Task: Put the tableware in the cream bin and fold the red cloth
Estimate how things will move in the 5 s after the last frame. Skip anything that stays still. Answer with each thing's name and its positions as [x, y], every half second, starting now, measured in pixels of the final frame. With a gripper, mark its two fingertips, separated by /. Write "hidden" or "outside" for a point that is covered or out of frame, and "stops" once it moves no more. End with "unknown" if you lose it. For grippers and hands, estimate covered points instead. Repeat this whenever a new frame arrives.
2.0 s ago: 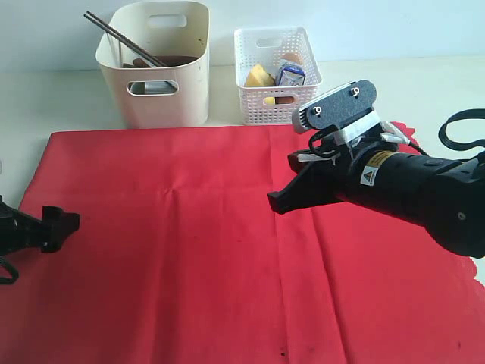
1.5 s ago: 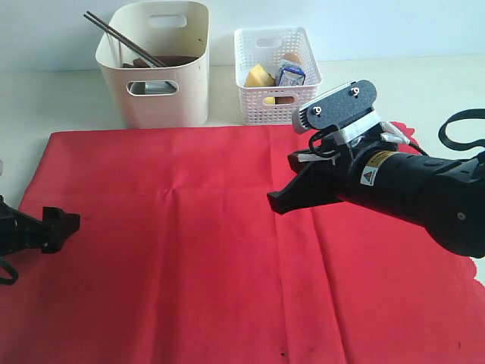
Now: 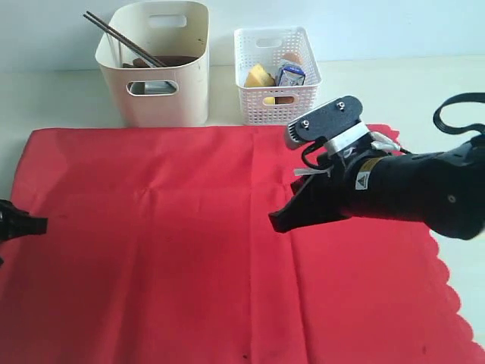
red cloth: [223, 247] [206, 243] [190, 239] [191, 239] [230, 246] [249, 250] stops
robot's left gripper: [94, 179]/[96, 179] [55, 118]/[58, 119] [145, 100]/[147, 101] [195, 111]/[197, 113] [267, 140]/[269, 142] [344, 179]/[346, 181] [324, 169]/[375, 222] [330, 153]/[388, 211] [368, 175]/[426, 247] [459, 239]/[469, 257] [316, 182]/[317, 182]
robot's right gripper: [294, 190]/[294, 190] [278, 232]/[278, 232] [272, 231]/[272, 231] [275, 224]/[275, 224] [365, 83]/[365, 82] [405, 53]/[405, 53] [404, 55]/[404, 55] [389, 69]/[389, 69] [391, 65]/[392, 65] [413, 64]/[413, 64] [415, 64]/[416, 63]

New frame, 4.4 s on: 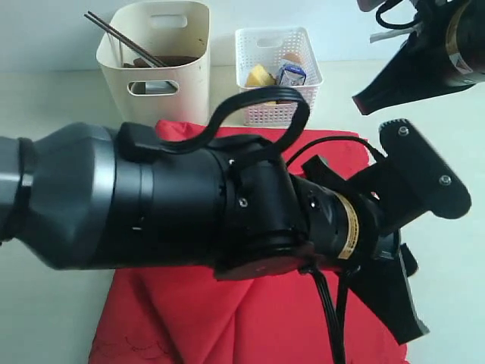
robot's left gripper: [450, 235]/[474, 281] [367, 182]/[368, 182] [231, 185]/[231, 186] [161, 135]/[161, 136] [206, 196]/[206, 197] [318, 89]/[319, 90] [322, 148]/[322, 149] [293, 139]/[294, 139] [342, 121]/[343, 121] [289, 143]/[289, 144] [293, 242]/[293, 243]
robot's right gripper: [409, 66]/[409, 65] [415, 64]/[416, 64] [399, 62]/[399, 62] [392, 60]/[392, 59] [390, 59]/[391, 59] [405, 60]/[406, 60] [393, 58]/[394, 58] [393, 57]/[394, 56] [388, 55]/[388, 55] stops

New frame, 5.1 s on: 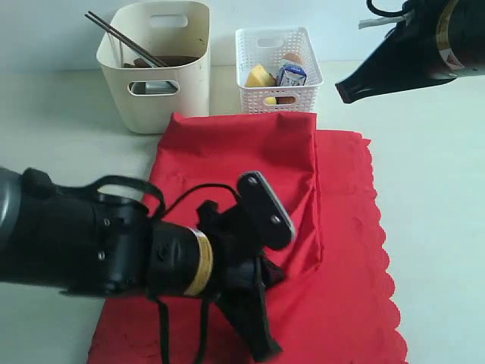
red cloth: [252, 247] [252, 247] [252, 247] [318, 245] [384, 243] [415, 243] [422, 238] [443, 204] [420, 147] [413, 138] [407, 129]
robot's left gripper: [327, 268]/[327, 269] [291, 237]/[291, 238] [195, 207]/[196, 208] [122, 179]/[122, 180] [119, 178]/[119, 179] [119, 190]/[120, 191] stops
robot's right gripper: [389, 55]/[389, 55] [397, 57]/[397, 57] [285, 148]/[285, 148] [281, 235]/[281, 235] [415, 253]/[415, 253] [456, 209]/[456, 209] [414, 238]/[414, 238] [463, 202]/[463, 202] [401, 133]/[401, 133] [395, 121]/[396, 120] [416, 112]/[416, 112]

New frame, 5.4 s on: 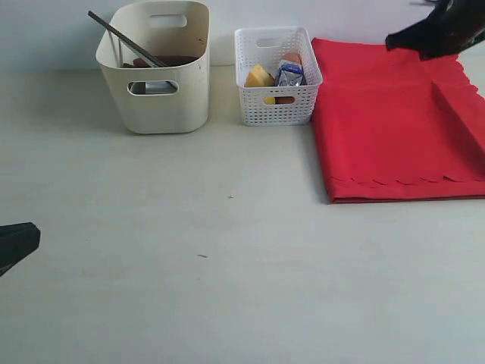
robot's left gripper: [111, 187]/[111, 187] [100, 179]/[101, 179] [62, 151]/[62, 151] outside outside outside stops
robot's right gripper: [425, 55]/[425, 55] [466, 35]/[466, 35] [474, 27]/[475, 28] [475, 27]/[475, 27] [475, 27]/[475, 27] [475, 27]/[475, 27] outside outside outside outside outside

